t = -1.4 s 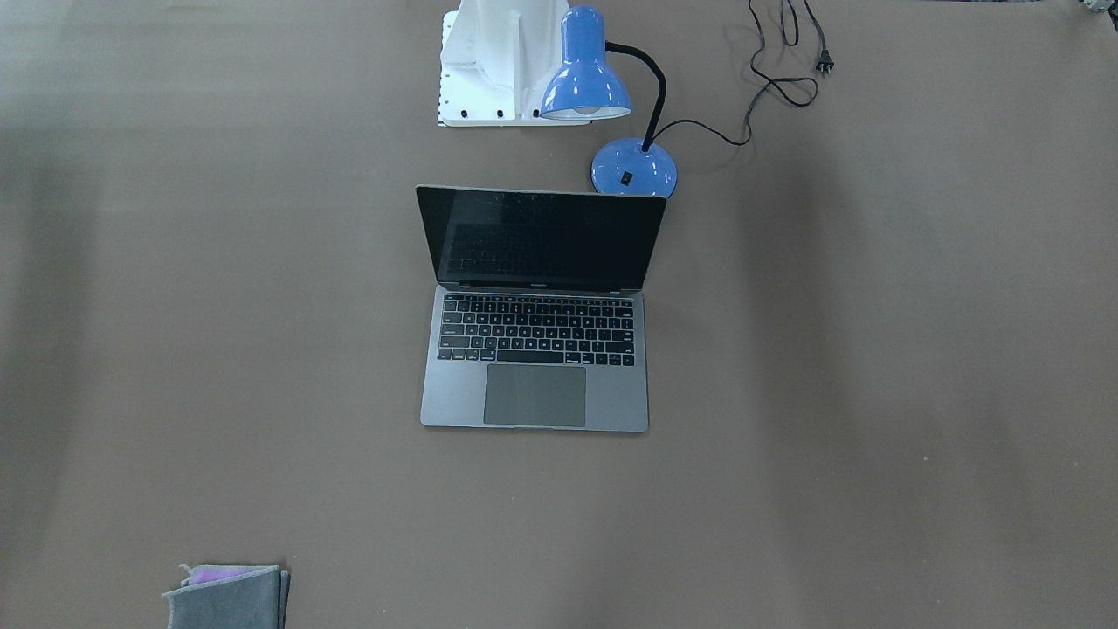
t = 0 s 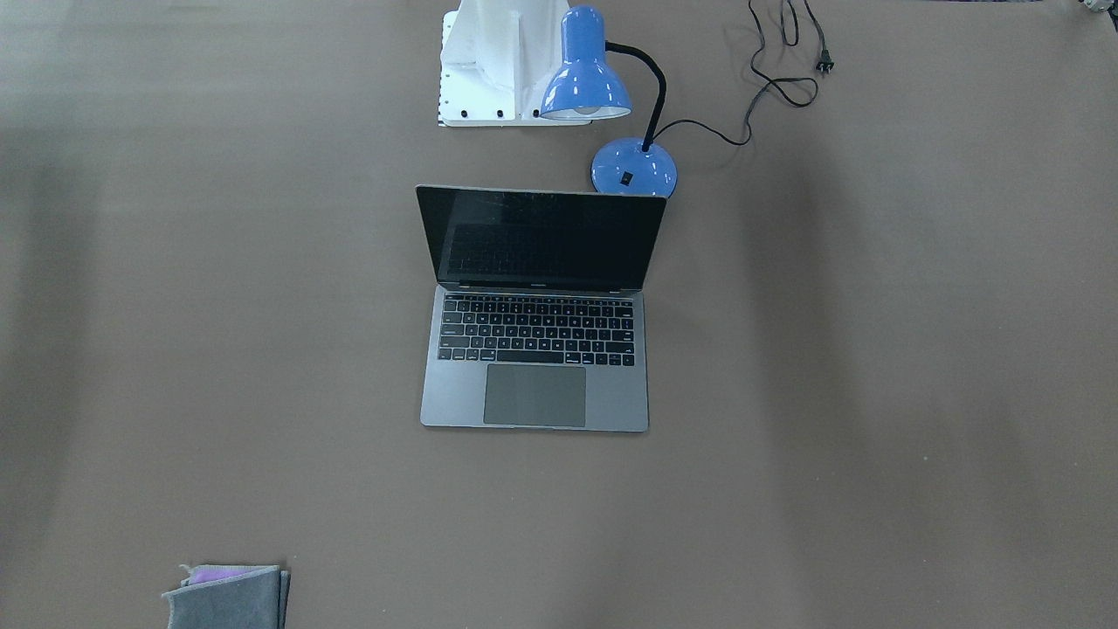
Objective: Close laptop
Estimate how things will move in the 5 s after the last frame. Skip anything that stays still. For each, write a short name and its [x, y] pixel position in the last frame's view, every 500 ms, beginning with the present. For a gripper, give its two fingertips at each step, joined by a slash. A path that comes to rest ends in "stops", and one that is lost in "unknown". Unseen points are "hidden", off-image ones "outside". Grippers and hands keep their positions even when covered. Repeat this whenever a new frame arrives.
robot's left gripper: outside outside outside outside/[1116, 291] [968, 303]/[912, 311] [821, 278]/[794, 280] [738, 238]/[738, 238] [698, 198]/[698, 198] [668, 189]/[668, 189] [646, 184]/[646, 184] [626, 181]/[626, 181]
robot's right gripper: outside outside outside outside [66, 258]/outside [227, 213]/[174, 225] [291, 182]/[290, 183] [347, 164]/[347, 164] [392, 149]/[392, 149] [436, 148]/[436, 148] [456, 174]/[456, 174]

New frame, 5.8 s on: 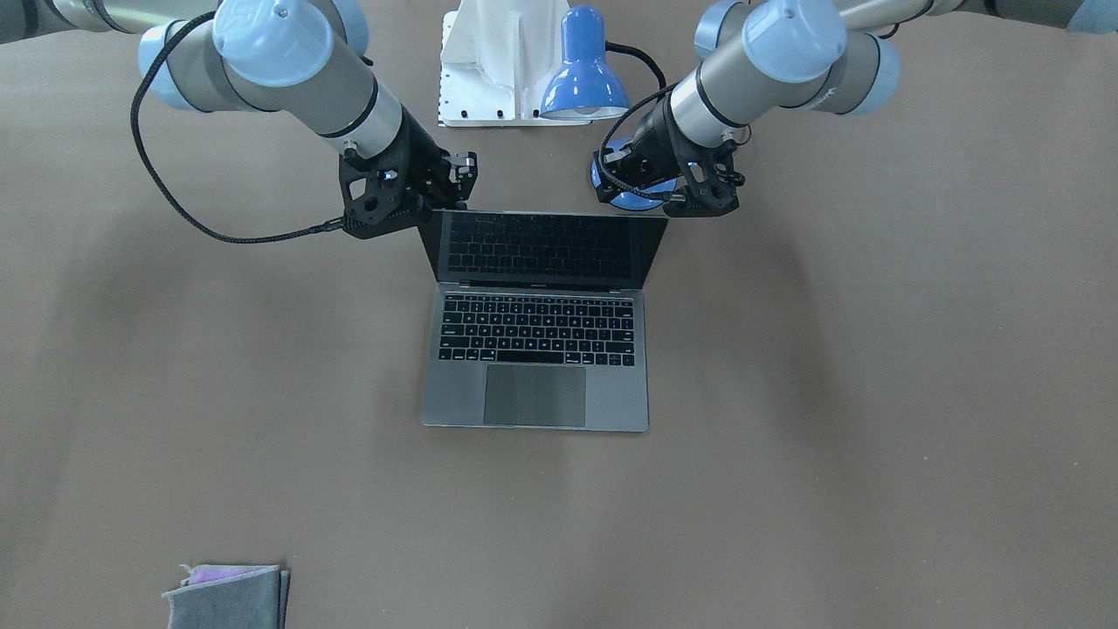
silver laptop: [538, 320] [537, 342] [536, 358] stops
robot's left gripper: [600, 198]/[600, 198] [604, 232]/[604, 232] [598, 297]/[598, 297] [598, 337]/[598, 337] [603, 371]/[603, 371] [609, 387]/[609, 387] [600, 389]/[600, 389] [596, 389]/[596, 389] [599, 392]/[599, 392] [700, 383]/[659, 398] [940, 344]/[866, 354]
robot's right gripper: [465, 213]/[465, 213] [460, 249]/[460, 249] [467, 285]/[467, 285] [474, 324]/[474, 324] [481, 350]/[481, 350] [486, 375]/[486, 375] [487, 381]/[487, 381] [487, 381]/[487, 381] [508, 386]/[508, 386] [457, 401]/[427, 400] [250, 403]/[166, 409]

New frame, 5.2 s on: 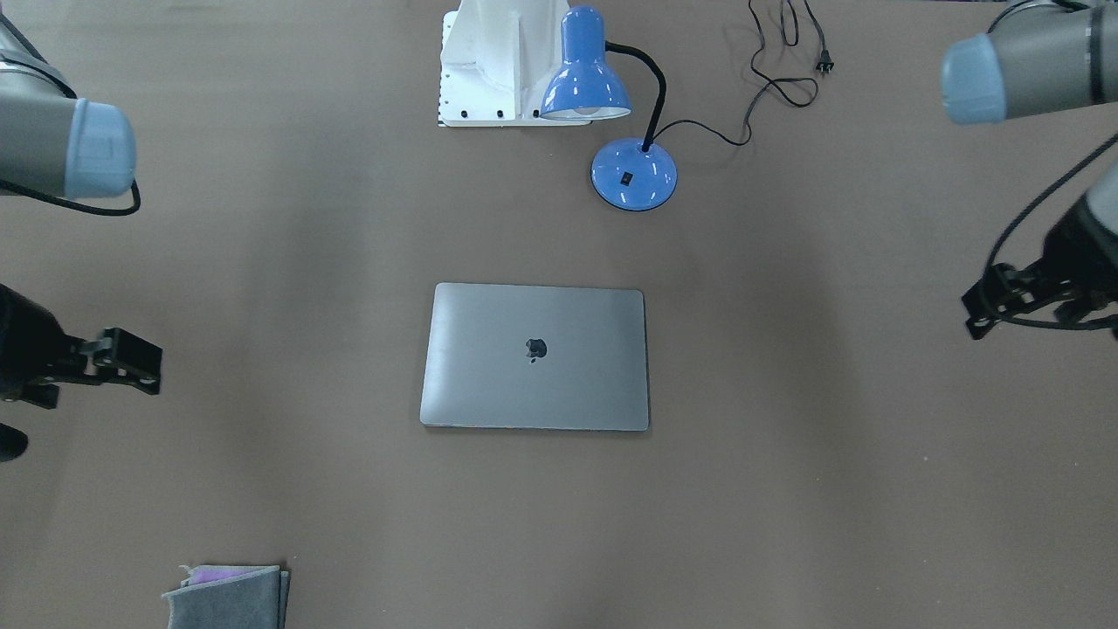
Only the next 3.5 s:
robot's left gripper: [1047, 325]/[965, 334] outside/[1098, 298] outside outside stops
robot's right gripper: [160, 387]/[68, 400] outside outside outside outside outside outside outside

